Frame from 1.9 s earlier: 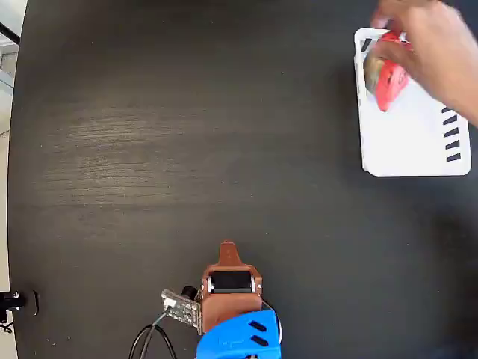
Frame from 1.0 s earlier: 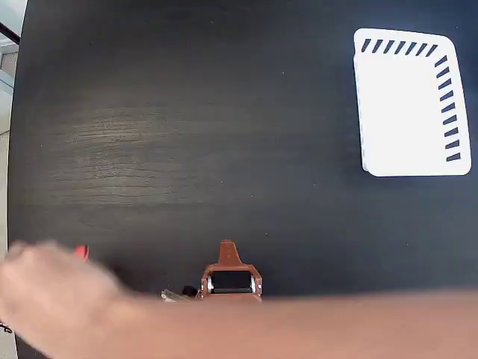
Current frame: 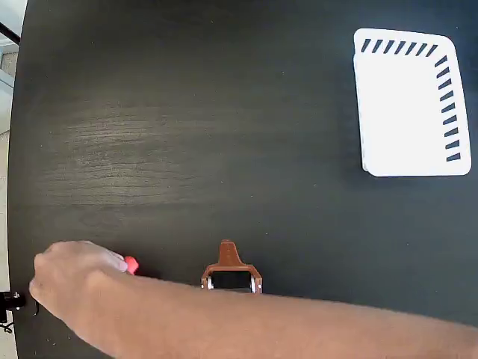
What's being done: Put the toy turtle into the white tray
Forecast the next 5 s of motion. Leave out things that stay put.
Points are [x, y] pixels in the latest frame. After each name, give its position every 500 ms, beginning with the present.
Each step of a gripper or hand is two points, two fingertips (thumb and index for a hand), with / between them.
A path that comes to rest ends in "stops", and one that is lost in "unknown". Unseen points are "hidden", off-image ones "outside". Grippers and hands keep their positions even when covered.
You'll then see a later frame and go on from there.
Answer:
brown robot gripper: [227, 242]/[228, 248] [227, 242]/[228, 248] [227, 242]/[228, 248] [227, 242]/[228, 248] [227, 242]/[228, 248] [227, 242]/[228, 248] [227, 242]/[228, 248] [227, 242]/[228, 248] [226, 242]/[227, 248] [222, 242]/[223, 248] [201, 240]/[203, 248]
human hand: [125, 266]/[93, 256] [103, 240]/[72, 229] [90, 224]/[60, 213] outside outside outside outside outside outside outside outside

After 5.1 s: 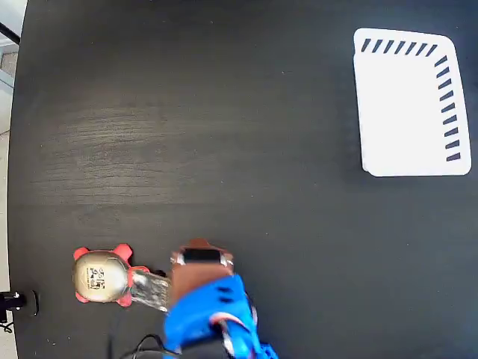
red toy turtle with gold shell: [109, 275] [109, 275] [109, 275] [109, 275] [109, 275] [109, 273] [109, 272] [109, 272] [108, 272] [109, 270] [116, 241]
brown robot gripper: [198, 240]/[199, 248] [144, 264]/[145, 272] [94, 278]/[98, 293] [87, 253]/[93, 302] [91, 240]/[98, 303] [93, 239]/[99, 302] [95, 237]/[101, 301] [97, 242]/[101, 299] [98, 246]/[101, 298] [97, 244]/[101, 296] [101, 217]/[108, 269]

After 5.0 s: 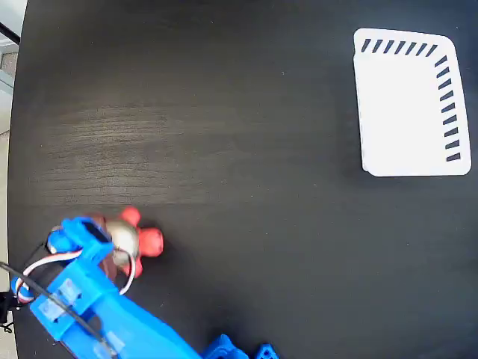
red toy turtle with gold shell: [116, 241] [126, 203] [203, 173] [292, 147] [385, 123] [403, 112] [420, 100] [422, 95] [412, 93] [403, 91] [403, 91]
brown robot gripper: [101, 217]/[108, 269] [103, 177]/[120, 231] [184, 140]/[195, 204] [284, 112]/[282, 176] [395, 91]/[376, 147] [412, 83]/[392, 134] [429, 76]/[408, 120] [414, 71]/[396, 114] [376, 67]/[364, 112] [339, 64]/[332, 111] [263, 123]/[261, 154]

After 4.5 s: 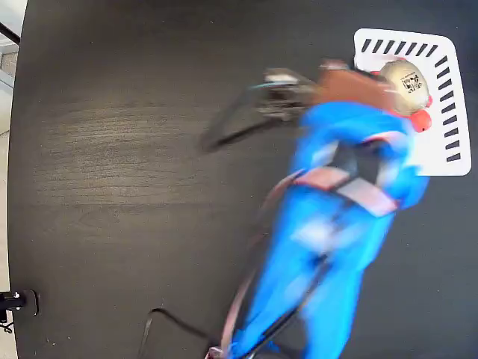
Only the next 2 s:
brown robot gripper: [336, 64]/[330, 111] [258, 128]/[257, 157] [192, 187]/[195, 200] [213, 217]/[215, 227] [229, 239]/[229, 246]

